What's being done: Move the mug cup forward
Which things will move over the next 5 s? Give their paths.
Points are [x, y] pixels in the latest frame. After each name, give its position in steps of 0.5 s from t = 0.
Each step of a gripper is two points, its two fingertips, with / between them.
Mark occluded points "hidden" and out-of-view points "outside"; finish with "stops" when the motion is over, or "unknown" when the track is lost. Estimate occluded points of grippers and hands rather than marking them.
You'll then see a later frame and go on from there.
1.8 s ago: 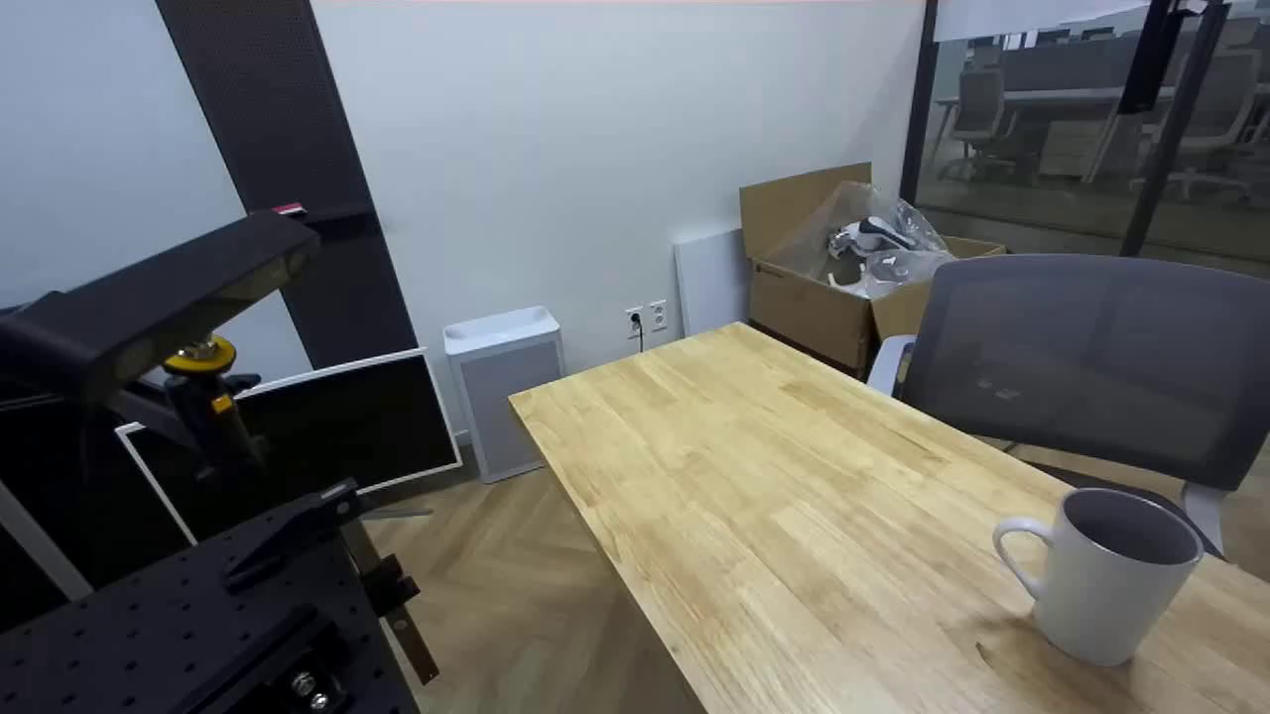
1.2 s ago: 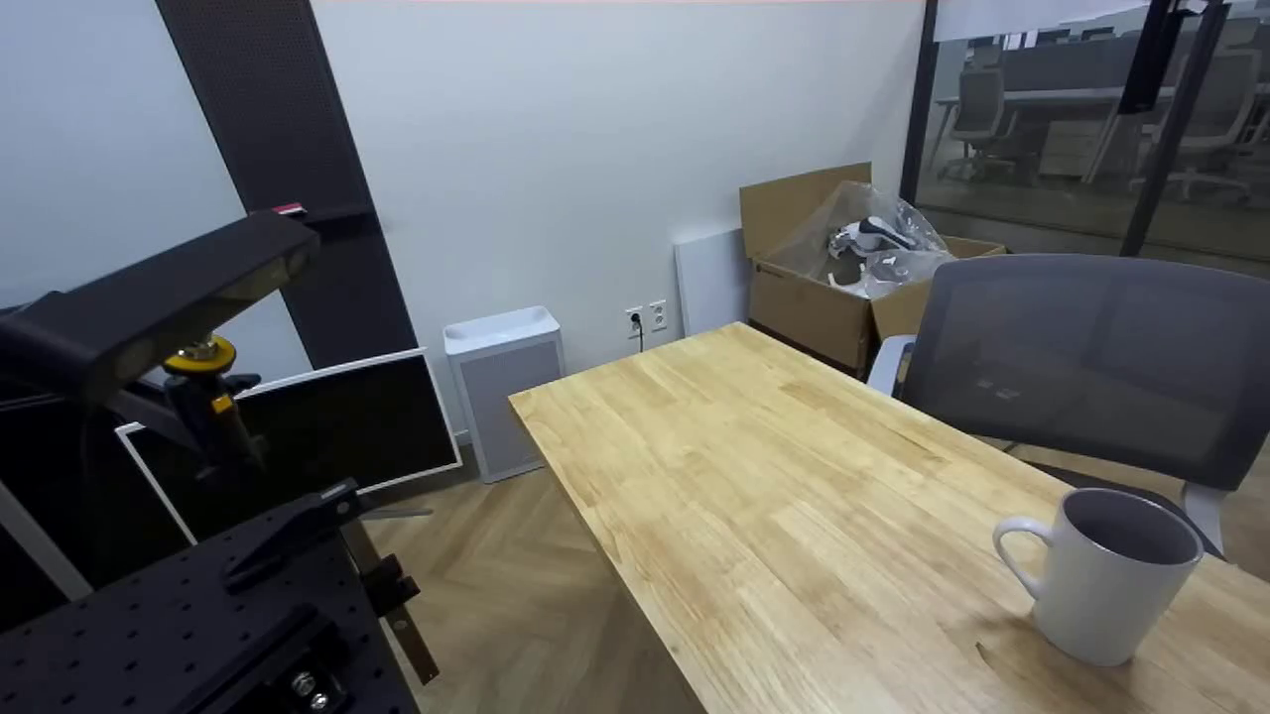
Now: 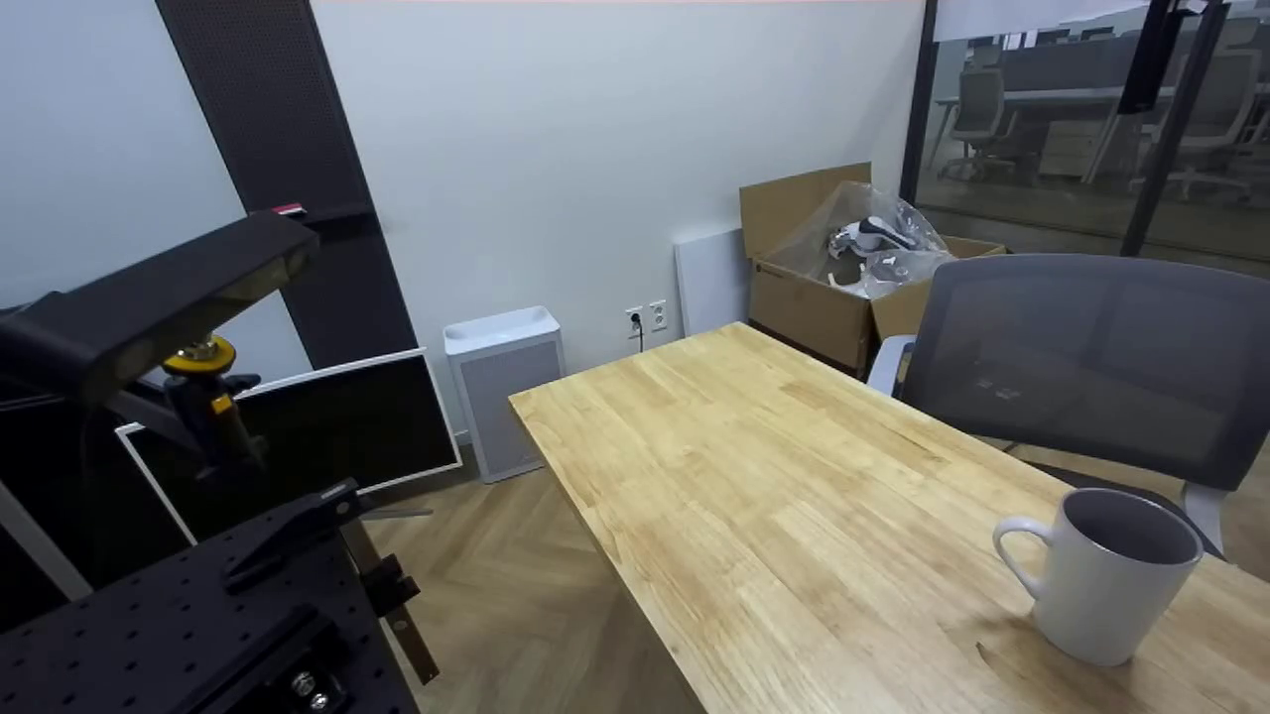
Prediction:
black robot gripper: outside outside outside outside outside outside outside outside outside [1232, 264]/[1268, 313] [1223, 311]/[1268, 368]

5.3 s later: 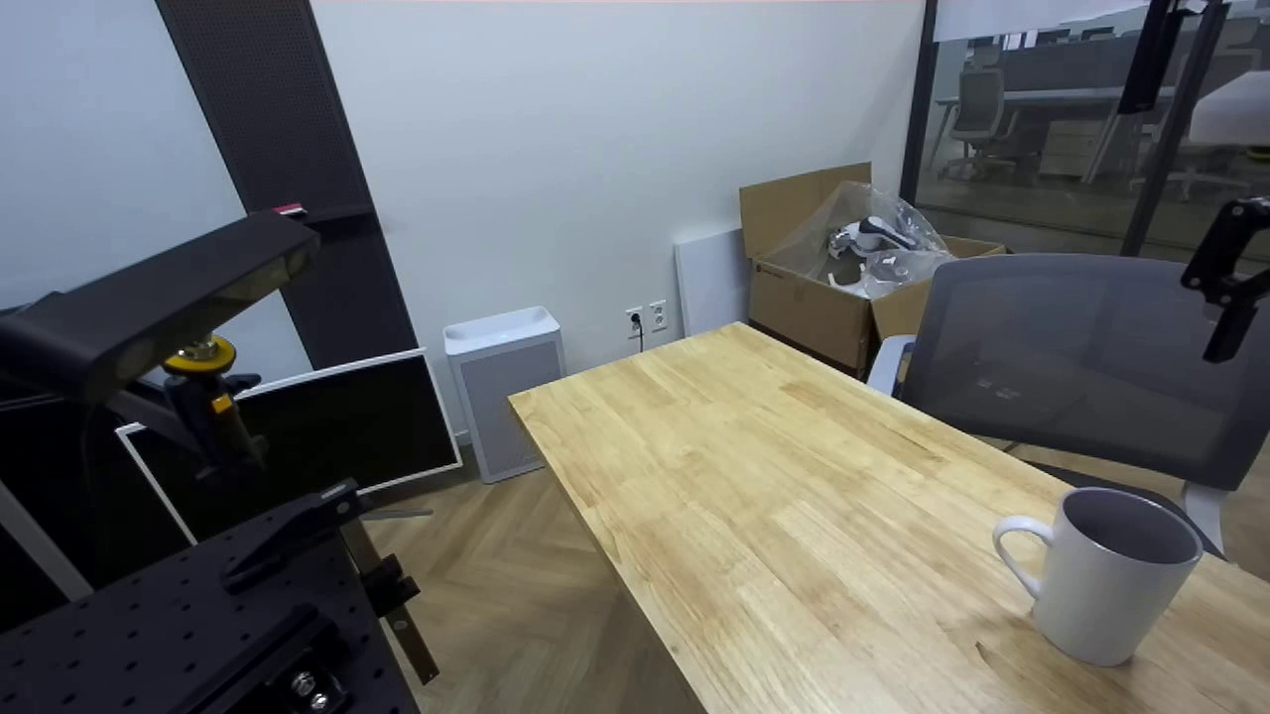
black robot gripper: [1215, 359]/[1268, 422] [1215, 414]/[1268, 486] [1218, 434]/[1268, 510] [1198, 456]/[1268, 536] [1161, 508]/[1268, 597] [1149, 520]/[1268, 614] [1130, 526]/[1268, 621] [1113, 533]/[1261, 631] [1109, 542]/[1257, 641] [1113, 555]/[1244, 646] [1128, 578]/[1214, 637]

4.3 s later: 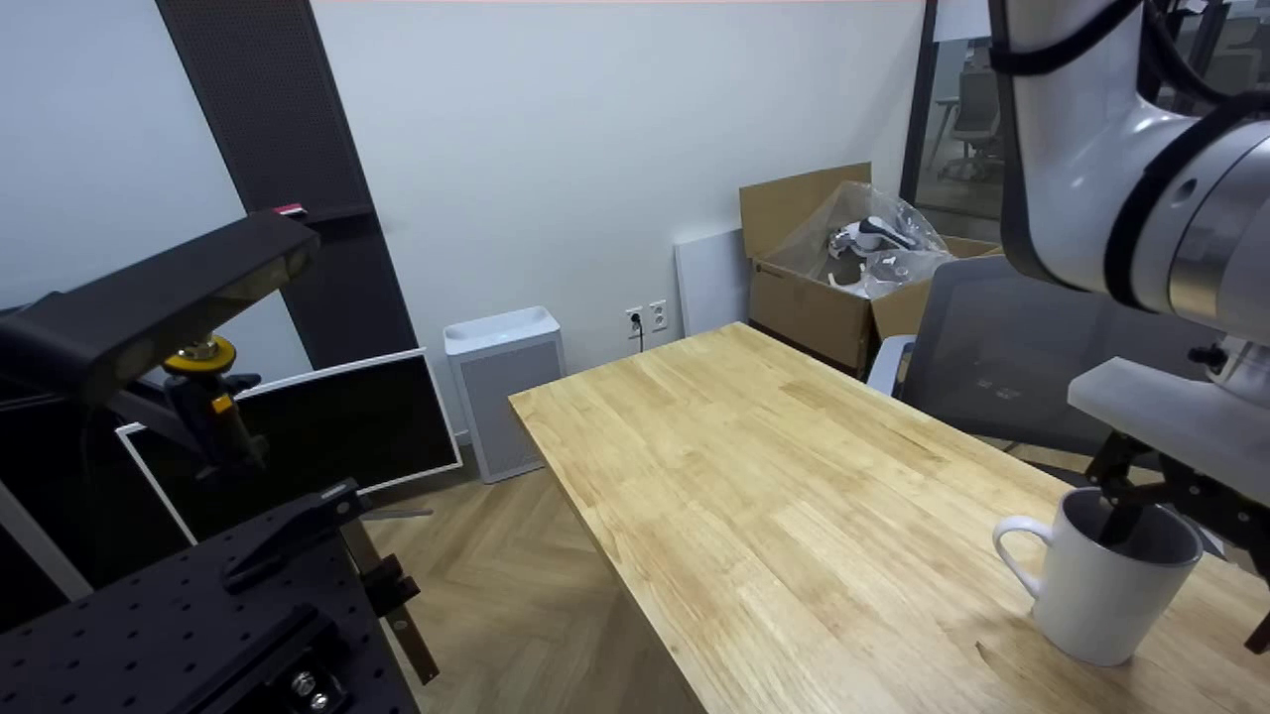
white mug: [1105, 575] [1105, 579] [1104, 582] [1104, 584] [1114, 568] [1124, 553] [1122, 566] [1095, 589] [1045, 624] [1009, 656] [998, 662]
black robot gripper: [1107, 547]/[1254, 649] [1123, 570]/[1224, 640] [1138, 593]/[1193, 631] [1154, 614]/[1166, 621] [1167, 595]/[1179, 602] [1180, 576]/[1192, 583] [1178, 589]/[1190, 597] [1155, 615]/[1167, 623] [1103, 655]/[1115, 665] [1065, 689]/[1077, 701] [1052, 696]/[1064, 708]

